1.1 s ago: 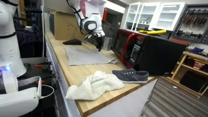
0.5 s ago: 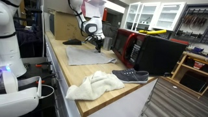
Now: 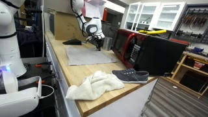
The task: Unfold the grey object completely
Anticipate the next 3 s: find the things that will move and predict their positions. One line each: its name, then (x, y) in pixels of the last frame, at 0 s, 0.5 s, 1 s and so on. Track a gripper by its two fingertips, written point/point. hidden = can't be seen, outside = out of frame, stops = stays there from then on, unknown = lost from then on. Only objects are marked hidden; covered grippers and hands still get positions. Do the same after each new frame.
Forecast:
gripper: (100, 51)/(100, 51) (102, 46)/(102, 45) (97, 42)/(98, 39) (84, 44)/(85, 41) (84, 41)/(81, 38) (86, 35)/(82, 33) (84, 31)/(80, 29)

